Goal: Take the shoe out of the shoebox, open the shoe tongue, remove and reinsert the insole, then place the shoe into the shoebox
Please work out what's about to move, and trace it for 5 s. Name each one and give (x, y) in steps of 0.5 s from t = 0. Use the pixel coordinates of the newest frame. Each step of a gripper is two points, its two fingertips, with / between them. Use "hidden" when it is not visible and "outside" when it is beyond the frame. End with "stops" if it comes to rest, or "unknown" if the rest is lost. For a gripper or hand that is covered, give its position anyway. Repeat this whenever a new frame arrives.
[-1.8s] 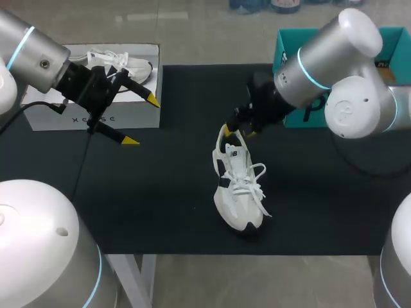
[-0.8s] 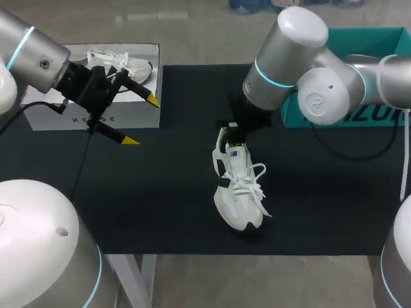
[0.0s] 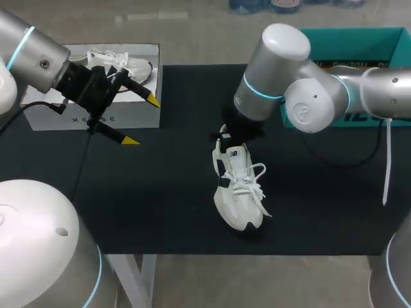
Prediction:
robot's right gripper: (225, 159)/(225, 159) (227, 148)/(227, 148) (232, 157)/(232, 157) (223, 161)/(238, 160) (211, 150)/(241, 147) (216, 140)/(242, 138) (233, 153)/(236, 152) (228, 152)/(228, 152) (227, 142)/(229, 142) (212, 144)/(236, 140) (209, 145)/(239, 139)

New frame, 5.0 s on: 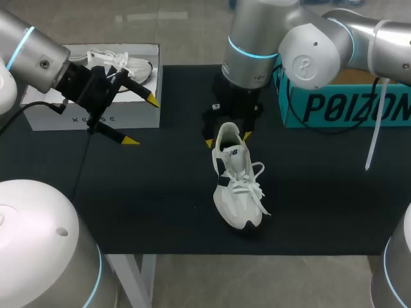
white sneaker: (238, 180) (238, 180) (238, 180) (238, 180) (238, 180) (238, 180) (238, 180) (238, 180) (240, 166) (243, 151) (255, 130)
robot's right gripper: (209, 145)/(239, 139) (215, 144)/(239, 128) (228, 153)/(237, 129) (235, 141)/(231, 116) (231, 136)/(228, 113) (230, 143)/(229, 120) (230, 145)/(230, 123) (230, 140)/(230, 124) (230, 134)/(230, 132) (231, 120)/(232, 117) (255, 77)/(256, 75)

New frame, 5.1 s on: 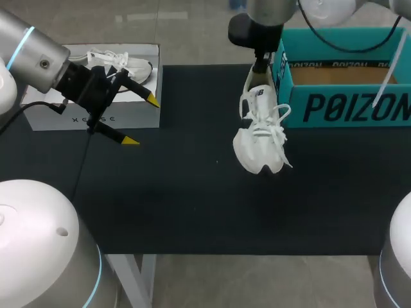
white sneaker: (260, 124) (265, 123) (266, 88) (283, 72) (296, 64) (318, 51) (345, 50) (353, 59) (352, 62) (349, 76) (349, 82)
robot's right gripper: (261, 75)/(262, 72) (265, 74)/(266, 71) (289, 41)/(290, 39) (335, 37)/(338, 36) (337, 37)/(340, 37) (370, 27)/(373, 27) (396, 39)/(399, 39) (405, 46)/(408, 46) (401, 54)/(404, 54) (396, 71)/(399, 71) (397, 76)/(400, 76)

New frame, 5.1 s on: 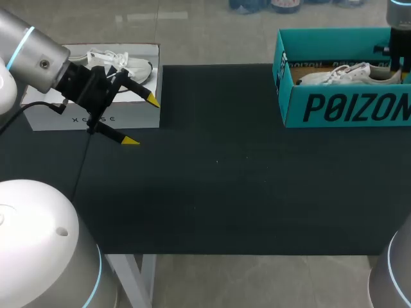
white sneaker: (349, 83) (348, 89) (347, 92) stops
robot's left gripper: (157, 109)/(138, 142) (157, 109)/(138, 142) (157, 109)/(138, 142) (157, 109)/(138, 142) (157, 109)/(138, 142) (157, 109)/(138, 142) (145, 100)/(124, 131) (71, 81)/(41, 99) (51, 87)/(18, 89) (54, 92)/(21, 91) (49, 90)/(15, 88)
robot's right gripper: (397, 77)/(400, 78) (394, 86)/(397, 86) (392, 91)/(395, 91) (384, 82)/(404, 84) (374, 64)/(406, 66) (376, 59)/(409, 62) stops

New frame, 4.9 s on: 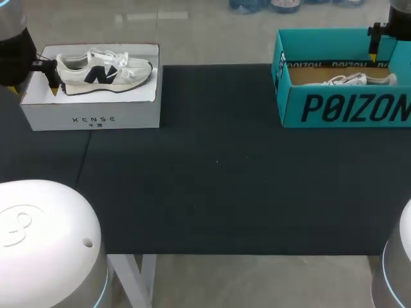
robot's left gripper: (54, 93)/(20, 92) (29, 72)/outside (40, 61)/(11, 59) (57, 58)/(30, 57) (64, 59)/(38, 59) (70, 63)/(44, 63) (71, 63)/(45, 62) (66, 62)/(50, 62) (64, 64)/(56, 64) (60, 64)/(58, 64) (57, 54)/(55, 54)

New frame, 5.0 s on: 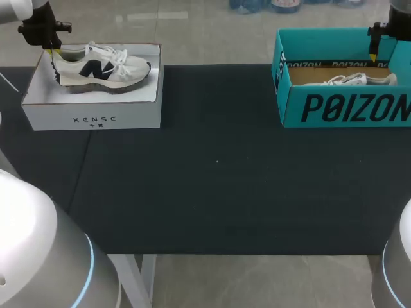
white sneaker: (100, 67) (107, 61) (115, 55) (147, 82) (185, 117) (208, 144) (221, 164) (222, 173) stops
robot's left gripper: (57, 54)/(55, 54) (54, 42)/(52, 42) (61, 36)/(59, 36) (100, 57)/(98, 57) (136, 101)/(134, 101) (157, 120)/(154, 120) (170, 143)/(167, 143) (171, 155)/(168, 155) (177, 163)/(167, 162) (185, 139)/(153, 139) (171, 135)/(137, 136)

